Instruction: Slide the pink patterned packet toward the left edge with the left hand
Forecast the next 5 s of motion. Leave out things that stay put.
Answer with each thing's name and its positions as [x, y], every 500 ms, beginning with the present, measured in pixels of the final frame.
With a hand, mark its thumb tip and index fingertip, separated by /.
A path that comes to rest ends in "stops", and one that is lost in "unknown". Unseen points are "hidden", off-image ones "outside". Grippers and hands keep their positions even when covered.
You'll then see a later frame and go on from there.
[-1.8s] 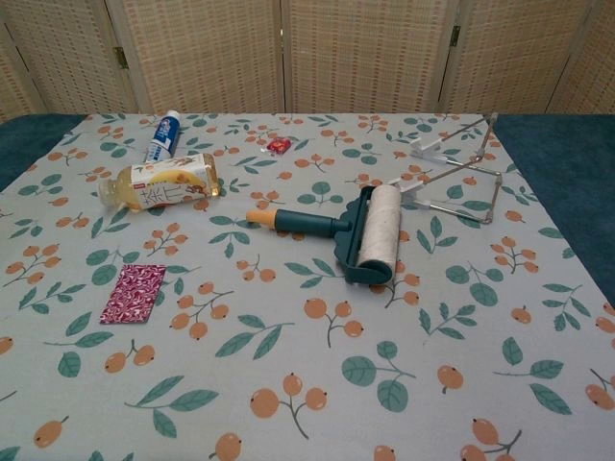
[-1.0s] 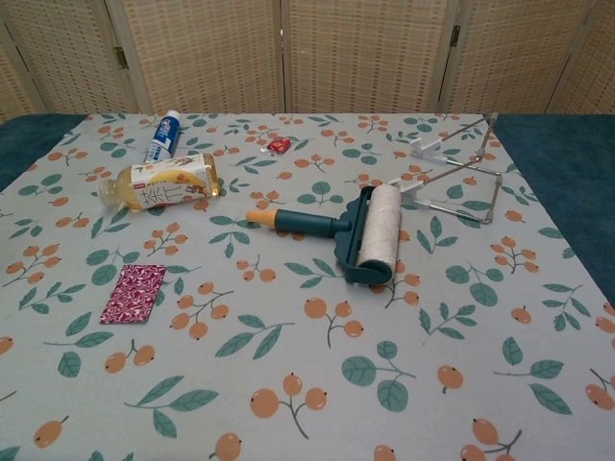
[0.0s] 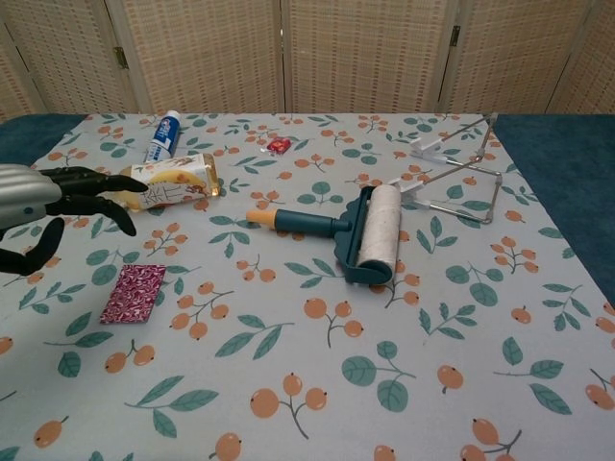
pink patterned card: [134, 293] [134, 293] [134, 293] [127, 293] [102, 292] [55, 291] [37, 294] [22, 296] stops
pink patterned card: hidden hidden hidden hidden [122, 292] [104, 288] [107, 290] [110, 291] [104, 289] [90, 286] [73, 284]
left robot hand: [60, 219]/[135, 234] [104, 257]/[164, 273] [103, 269]/[157, 285] [96, 276]/[147, 293] [71, 278]/[123, 291] [21, 281]/[77, 291] [46, 274]/[100, 285] [70, 272]/[122, 281] [66, 280]/[119, 288] [52, 285]/[108, 291] [29, 274]/[90, 276]

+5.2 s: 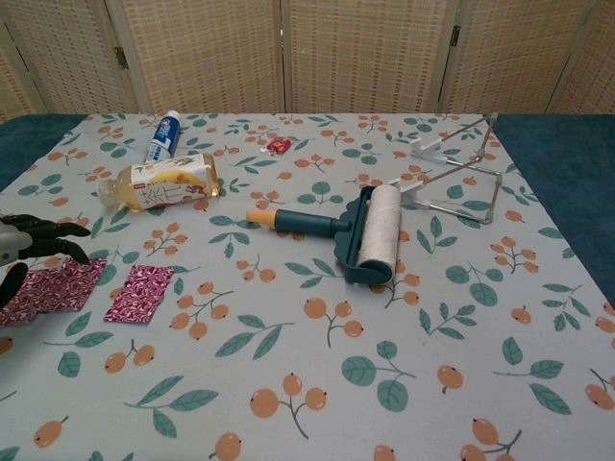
pink patterned card: [139, 294] [139, 294] [139, 294] [139, 294] [139, 294] [139, 296] [123, 287] [48, 273] [20, 285] [17, 293] [14, 297]
left robot hand: [22, 264]/[87, 263] [22, 301]/[80, 234] [63, 309]/[122, 244] [105, 320]/[161, 254] [122, 327]/[175, 264] [124, 327]/[171, 268] [102, 313]/[145, 260] [25, 296]/[69, 244] [0, 310]/[43, 257] [0, 318]/[47, 259] [0, 320]/[52, 250]

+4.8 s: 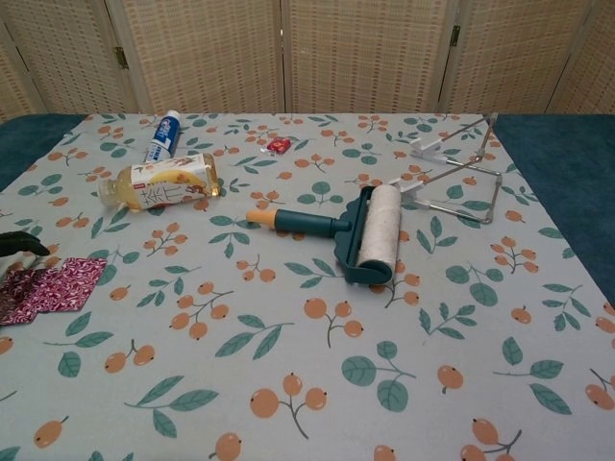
pink patterned card: [72, 284] [72, 284] [72, 284] [72, 284] [72, 284] [79, 280] [72, 272] [41, 280] [26, 291] stops
left robot hand: [0, 322]/[49, 255] [0, 317]/[58, 243] [32, 318]/[87, 248] [52, 317]/[103, 252] [52, 314]/[99, 254] [57, 309]/[102, 253] [47, 302]/[92, 243] [16, 311]/[60, 252] [0, 322]/[48, 263] [0, 324]/[49, 256] [0, 282]/[31, 211]

